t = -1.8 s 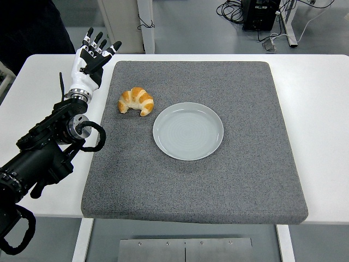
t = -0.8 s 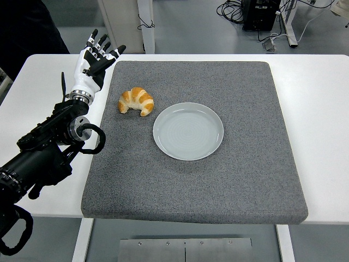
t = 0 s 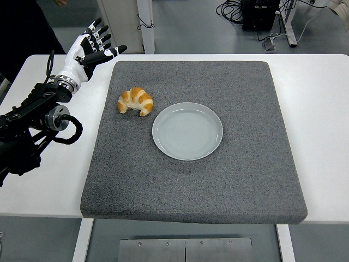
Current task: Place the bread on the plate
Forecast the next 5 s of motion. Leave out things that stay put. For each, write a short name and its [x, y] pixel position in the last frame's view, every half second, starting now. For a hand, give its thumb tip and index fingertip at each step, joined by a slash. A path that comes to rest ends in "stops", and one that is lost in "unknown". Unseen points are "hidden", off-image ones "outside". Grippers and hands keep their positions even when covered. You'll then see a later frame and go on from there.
croissant: [136, 101] [136, 101] [136, 101] [136, 101] [136, 101] [136, 101] [136, 101] [136, 101] [136, 100] [135, 90] [131, 65]
white and black robot hand: [126, 47]/[100, 19] [131, 69]/[115, 28] [134, 87]/[132, 37] [129, 99]/[137, 50] [127, 104]/[140, 58] [130, 109]/[144, 64] [132, 111]/[146, 68] [134, 113]/[147, 74] [134, 112]/[148, 85] [135, 101]/[146, 81] [132, 76]/[142, 55]

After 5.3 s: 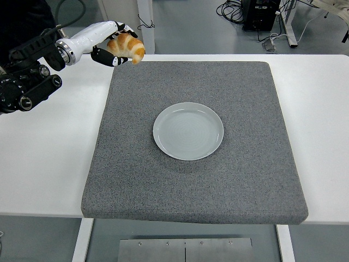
croissant: [127, 47] [140, 36] [181, 44] [206, 69] [211, 91] [203, 107] [196, 120] [192, 126] [190, 125] [191, 128] [191, 128]
white and black robot hand: [128, 60]/[137, 37] [141, 49]/[152, 25] [180, 57]/[194, 33] [204, 81]/[223, 59] [208, 102]/[228, 82] [200, 117]/[220, 98] [194, 129]/[213, 112] [190, 134]/[208, 118] [187, 134]/[205, 117] [190, 137]/[209, 116] [189, 138]/[212, 111]

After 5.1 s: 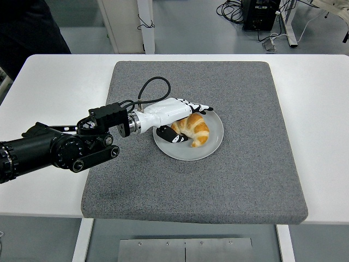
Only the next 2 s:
white and black robot hand: [188, 139]/[213, 109] [187, 141]/[215, 99] [190, 105]/[203, 53] [178, 66]/[168, 16] [160, 41]/[133, 8]

